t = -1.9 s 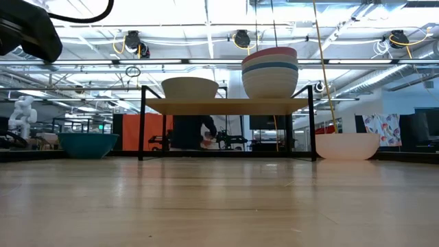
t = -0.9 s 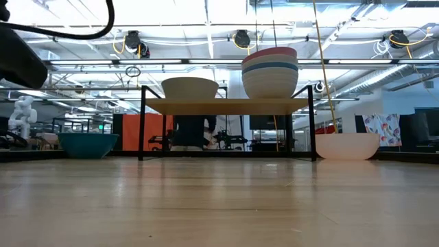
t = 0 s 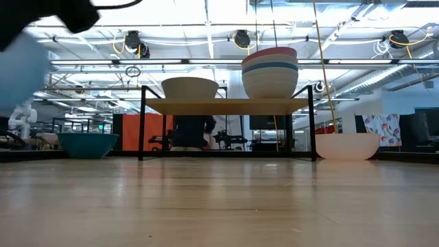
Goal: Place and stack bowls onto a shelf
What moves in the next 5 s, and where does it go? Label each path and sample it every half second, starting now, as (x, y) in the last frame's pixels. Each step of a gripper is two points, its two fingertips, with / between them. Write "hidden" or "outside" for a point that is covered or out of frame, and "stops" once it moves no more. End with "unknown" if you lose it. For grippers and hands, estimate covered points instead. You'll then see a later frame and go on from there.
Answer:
light blue bowl: (5, 69) (93, 58) (142, 28) (172, 47) (185, 70) (190, 70) (192, 63) (191, 62) (189, 60) (187, 61) (185, 65)
robot's left gripper: outside (71, 20)/(71, 19) (126, 7)/(126, 7) (155, 37)/(154, 37) (170, 72)/(170, 72) (173, 70)/(172, 70) (181, 42)/(180, 42) (172, 44)/(171, 44) (173, 44)/(172, 43) (177, 49)/(176, 48) (174, 51)/(174, 51)

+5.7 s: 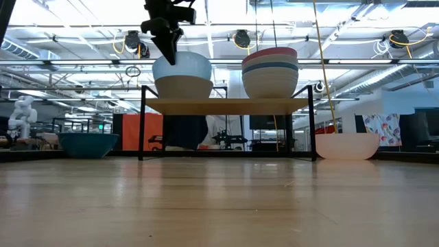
light blue bowl: (182, 69) (182, 69) (182, 69) (182, 72) (183, 76) stops
robot's left gripper: (171, 53)/(169, 52) (169, 51)/(166, 51) (172, 51)/(170, 51) (175, 48)/(174, 47) (176, 21)/(175, 19) (162, 3)/(161, 2) outside stops
robot's right gripper: outside outside outside outside outside (334, 19)/(335, 20) (337, 49)/(340, 51) (362, 81)/(358, 84) (339, 110)/(340, 111) (321, 101)/(330, 102) (329, 103)/(339, 104)

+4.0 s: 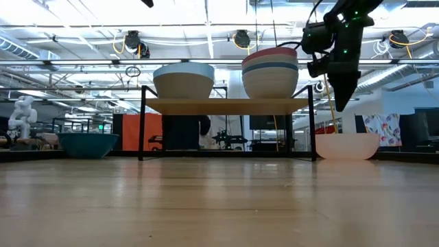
pale pink bowl: (347, 146) (347, 146) (347, 146) (346, 145) (346, 144) (345, 143) (345, 145) (345, 146) (345, 143) (352, 136) (364, 127)
robot's right gripper: (339, 110)/(340, 111) (321, 101)/(330, 102) (329, 103)/(339, 104) (345, 115)/(354, 116) (354, 125)/(358, 126) (359, 137)/(362, 137) (351, 135)/(352, 135) (351, 137)/(351, 136) (346, 139)/(346, 138) (348, 138)/(348, 138) (359, 120)/(359, 120)

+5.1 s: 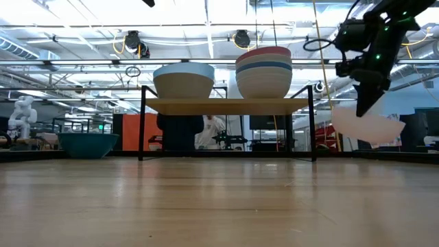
light blue bowl: (183, 78) (183, 78) (183, 78) (183, 78) (183, 78) (183, 78) (184, 78) (190, 75) (192, 75) (194, 76) (195, 76)
beige bowl: (183, 86) (183, 86) (183, 86) (183, 86) (183, 86) (183, 86) (184, 86) (189, 84) (191, 85) (193, 85) (195, 85)
pale pink bowl: (367, 126) (361, 102) (360, 65) (311, 46) (261, 26) (222, 25) (202, 44) (197, 62) stops
robot's left gripper: outside outside outside outside outside outside outside outside outside outside (117, 20)/(121, 20)
robot's right gripper: (359, 116)/(359, 116) (353, 91)/(353, 91) (353, 56)/(353, 56) (326, 25)/(326, 25) (267, 9)/(267, 9) (219, 11)/(219, 11) (201, 34)/(201, 34) (197, 56)/(197, 56) (193, 53)/(194, 53) (197, 31)/(197, 29) outside

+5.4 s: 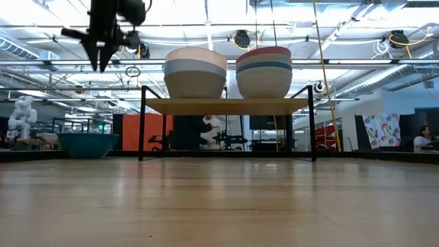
robot's left gripper: (93, 57)/(99, 58) (86, 82)/(89, 83) (86, 83)/(89, 83) (68, 96)/(77, 98) (65, 109)/(76, 112) (66, 109)/(76, 111) (58, 118)/(68, 120) (68, 111)/(78, 112) (60, 113)/(70, 114) (60, 117)/(70, 118) (55, 123)/(65, 123)

